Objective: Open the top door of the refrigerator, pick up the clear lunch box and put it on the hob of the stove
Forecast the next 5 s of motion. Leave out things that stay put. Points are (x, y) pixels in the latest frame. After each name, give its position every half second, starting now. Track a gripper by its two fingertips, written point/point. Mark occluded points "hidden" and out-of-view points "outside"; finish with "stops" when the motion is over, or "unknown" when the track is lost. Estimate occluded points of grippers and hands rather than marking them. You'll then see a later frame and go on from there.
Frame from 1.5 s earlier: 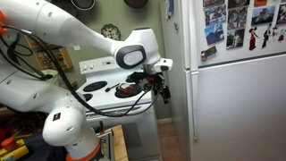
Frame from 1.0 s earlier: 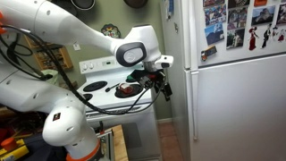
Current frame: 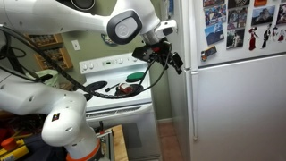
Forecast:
white freezer door: (238, 30) (238, 30) (238, 30) (238, 30) (238, 30) (238, 30) (238, 30) (238, 30) (241, 32) (245, 33) (249, 36)
gripper: (180, 73)/(167, 69) (182, 67)/(169, 64) (188, 56)/(175, 55) (196, 58)/(183, 57) (199, 59)/(186, 57) (202, 60)/(189, 57) (204, 62)/(191, 59) (205, 62)/(192, 59) (209, 63)/(195, 60) (224, 72)/(207, 67) (223, 66)/(204, 66)

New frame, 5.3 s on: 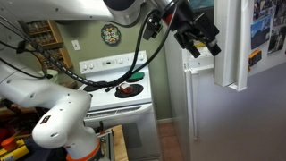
white freezer door: (252, 38) (252, 38) (252, 38) (252, 38) (256, 40) (264, 44) (270, 44) (273, 45) (272, 45) (271, 46) (270, 47)
gripper: (218, 54)/(199, 57) (217, 41)/(199, 46) (219, 10)/(201, 21) outside/(213, 11) outside/(230, 8) outside outside outside/(203, 5) outside outside outside

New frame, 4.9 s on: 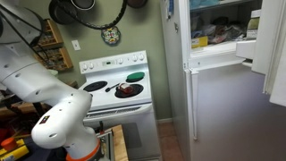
white freezer door: (270, 47) (269, 47) (268, 47) (268, 48) (267, 48) (266, 48) (266, 48) (264, 48) (264, 48) (267, 48) (272, 45)

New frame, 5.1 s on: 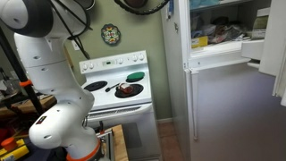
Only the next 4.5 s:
clear lunch box: hidden hidden hidden hidden (164, 8) (155, 13) (142, 20) (130, 28) (116, 34) (110, 37)
gripper: outside outside outside outside outside outside (154, 8)/(154, 8) (136, 24)/(136, 24) (122, 35)/(121, 35) (120, 36)/(120, 36)

